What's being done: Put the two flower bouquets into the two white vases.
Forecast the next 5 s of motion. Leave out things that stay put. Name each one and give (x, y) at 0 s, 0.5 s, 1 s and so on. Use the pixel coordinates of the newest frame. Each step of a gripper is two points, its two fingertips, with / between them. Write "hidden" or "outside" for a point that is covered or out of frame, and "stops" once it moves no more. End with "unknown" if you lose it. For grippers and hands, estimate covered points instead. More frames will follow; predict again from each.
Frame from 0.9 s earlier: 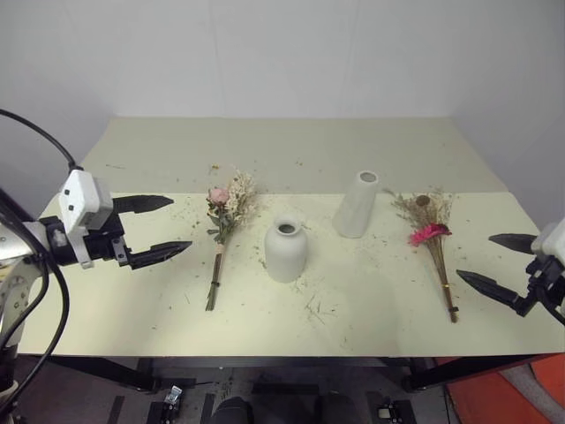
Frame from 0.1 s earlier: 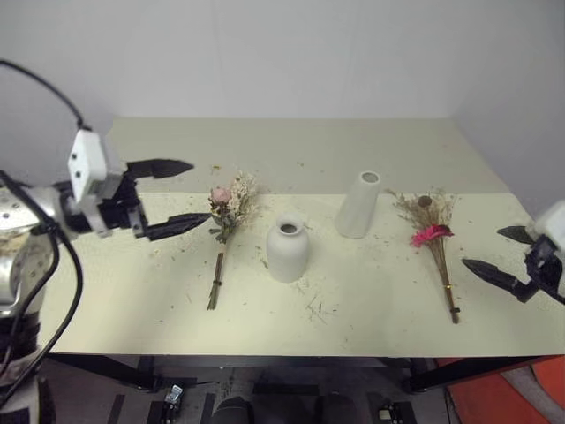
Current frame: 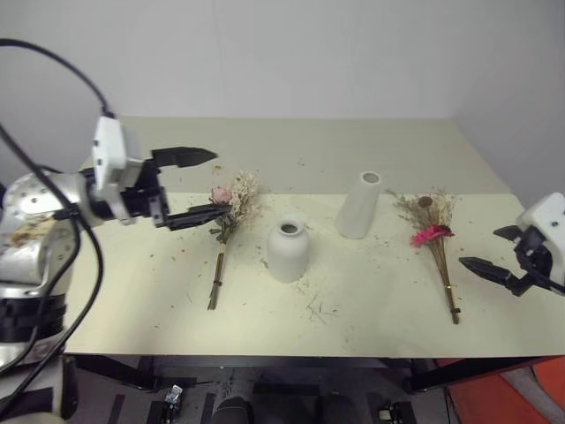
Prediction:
bouquet with magenta flowers: (434, 238) (437, 238) (432, 236) (501, 107) (505, 26) (473, 28) (438, 49) (419, 68) (405, 86) (391, 97) (384, 119)
left gripper: (218, 155)/(232, 207) (268, 169)/(273, 218) (270, 176)/(276, 223) (264, 175)/(271, 222) (263, 175)/(270, 222) (260, 176)/(267, 223) (257, 178)/(266, 223) stops
right gripper: (493, 232)/(458, 259) (454, 214)/(427, 252) (440, 217)/(432, 253) (490, 139)/(484, 154) (485, 66)/(479, 66) (453, 64)/(447, 63) (420, 86)/(414, 85) (403, 108)/(396, 107) (388, 132)/(382, 130) (376, 146)/(369, 145) (385, 147)/(358, 152)

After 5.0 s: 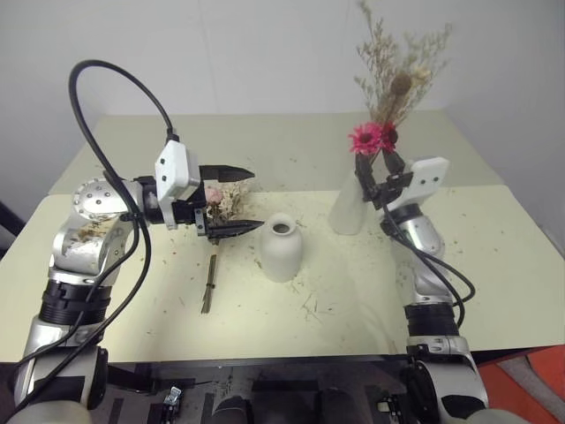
bouquet with magenta flowers: (384, 119) (372, 131) (388, 134) (383, 134) (385, 134) (384, 133) (391, 135) (388, 136) stops
cream and pale pink bouquet: (221, 227) (219, 227) (230, 223) (227, 223) (228, 223) (221, 182) (146, 4) (245, 49) (269, 75) (288, 95) (297, 119)
left gripper: (255, 175)/(264, 223) (212, 176)/(229, 222) (173, 207)/(204, 228) (216, 229)/(234, 247) (229, 238)/(240, 248) (219, 208)/(226, 221) (179, 32)/(185, 31) (267, 83)/(273, 84) (290, 119)/(296, 121) (303, 143)/(308, 145) (306, 170)/(312, 172)
right gripper: (385, 147)/(358, 152) (395, 186)/(359, 204) (395, 182)/(368, 222) (390, 196)/(365, 236) (397, 201)/(371, 240) (402, 213)/(375, 250) (407, 219)/(380, 258) (412, 231)/(378, 265) (418, 231)/(383, 266) stops

